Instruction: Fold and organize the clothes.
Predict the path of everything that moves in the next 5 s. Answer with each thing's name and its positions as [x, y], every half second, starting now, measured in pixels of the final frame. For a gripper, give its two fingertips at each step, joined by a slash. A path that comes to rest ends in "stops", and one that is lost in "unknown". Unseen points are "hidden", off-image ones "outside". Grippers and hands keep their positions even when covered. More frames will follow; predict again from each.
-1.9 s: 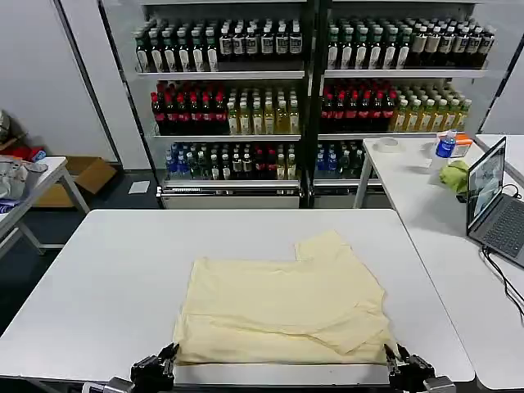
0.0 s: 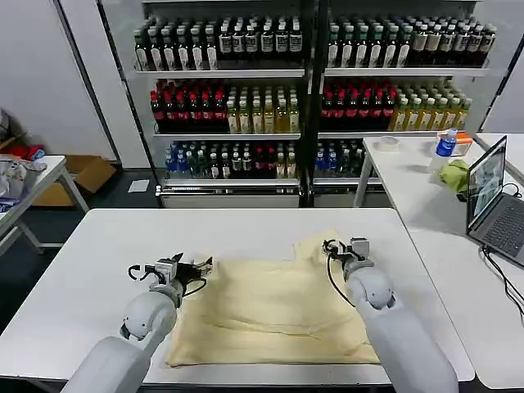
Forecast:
pale yellow T-shirt: [283, 307] [283, 307] [282, 307] [281, 306] [281, 305] [284, 310] [286, 314] [286, 320] [284, 324] [282, 327] [278, 326]
robot's left gripper: [186, 254]/[211, 257] [203, 258]/[204, 258] [206, 261]/[206, 261] [206, 259]/[206, 259] [203, 256]/[204, 256] [195, 258]/[196, 259] [193, 270]/[194, 271] [195, 290]/[196, 290] [183, 299]/[211, 306] [173, 301]/[201, 306] [187, 319]/[189, 319]
robot's right gripper: [325, 241]/[349, 238] [322, 235]/[340, 233] [331, 238]/[331, 238] [331, 234]/[331, 234] [334, 219]/[334, 219] [348, 222]/[348, 222] [368, 241]/[368, 241] [378, 273]/[378, 273] [357, 297]/[387, 295] [358, 301]/[389, 298] [364, 303]/[395, 301]

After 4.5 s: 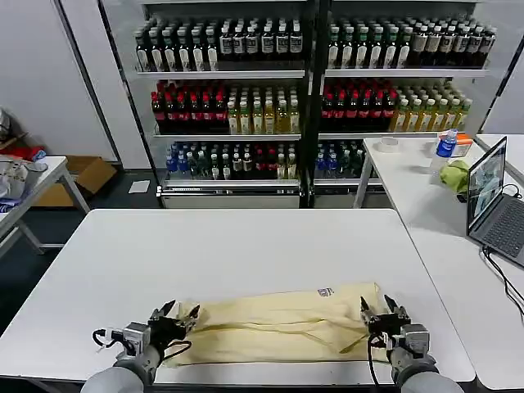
pale yellow T-shirt: [282, 327] [278, 326] [274, 325] [270, 324] [211, 313] [209, 310] [225, 312] [234, 313] stops
robot's left gripper: [173, 301]/[201, 306] [187, 319]/[189, 319] [193, 328]/[193, 328] [174, 315]/[175, 315] [119, 281]/[120, 281] [134, 271]/[134, 271] [185, 271]/[186, 271] [229, 281]/[229, 281] [246, 287]/[266, 280] [250, 278]/[270, 272] [198, 277]/[220, 272]
robot's right gripper: [358, 301]/[389, 298] [364, 303]/[395, 301] [366, 303]/[397, 301] [368, 298]/[399, 296] [365, 296]/[396, 294] [363, 297]/[394, 294] [363, 300]/[394, 297] [361, 301]/[391, 298] [359, 301]/[390, 299] [357, 299]/[387, 296] [355, 297]/[385, 294]

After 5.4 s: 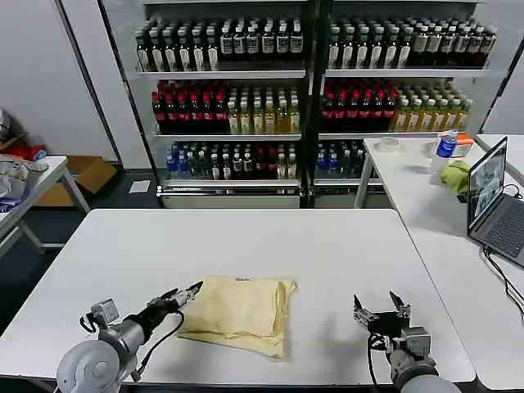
pale yellow T-shirt: [237, 314] [237, 314] [237, 314] [240, 315] [209, 303] [166, 288] [124, 277] [158, 285] [196, 285] [236, 285] [257, 284]
robot's left gripper: [179, 287]/[200, 281] [182, 295]/[200, 287] [203, 290]/[204, 290] [208, 292]/[208, 291] [205, 285]/[205, 284] [134, 260]/[134, 260] [101, 230]/[101, 230] [172, 266]/[173, 266] [226, 275]/[226, 275] [263, 269]/[287, 268] [283, 256]/[306, 253]
robot's right gripper: [357, 298]/[387, 295] [360, 298]/[391, 295] [361, 299]/[392, 296] [362, 298]/[393, 295] [365, 296]/[397, 294] [368, 288]/[400, 286] [364, 286]/[396, 284] [365, 287]/[397, 285] [368, 285]/[400, 284] [371, 281]/[403, 279] [367, 274]/[398, 272]

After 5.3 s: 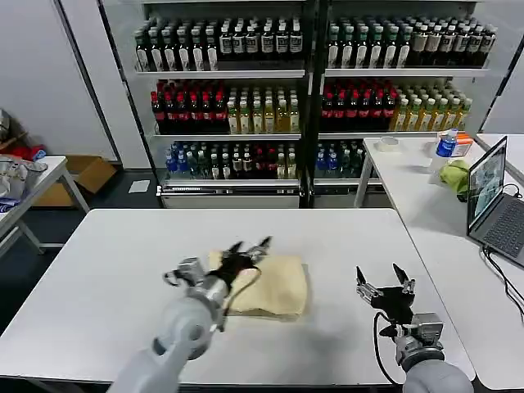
robot's left gripper: [247, 241]/[270, 236] [162, 247]/[190, 242] [147, 265]/[178, 262] [168, 289]/[200, 293] [196, 316]/[225, 325] [197, 310]/[225, 317] [190, 301]/[218, 306] [180, 293]/[208, 298] [169, 276]/[198, 279] [154, 274]/[184, 277] [148, 268]/[180, 268]
robot's right gripper: [359, 269]/[390, 266] [346, 266]/[376, 263] [341, 268]/[371, 265] [340, 271]/[371, 268] [345, 272]/[377, 269] [348, 274]/[380, 271] [349, 273]/[380, 270] [350, 272]/[382, 269] [350, 272]/[382, 270] [352, 270]/[384, 267] [351, 267]/[383, 264]

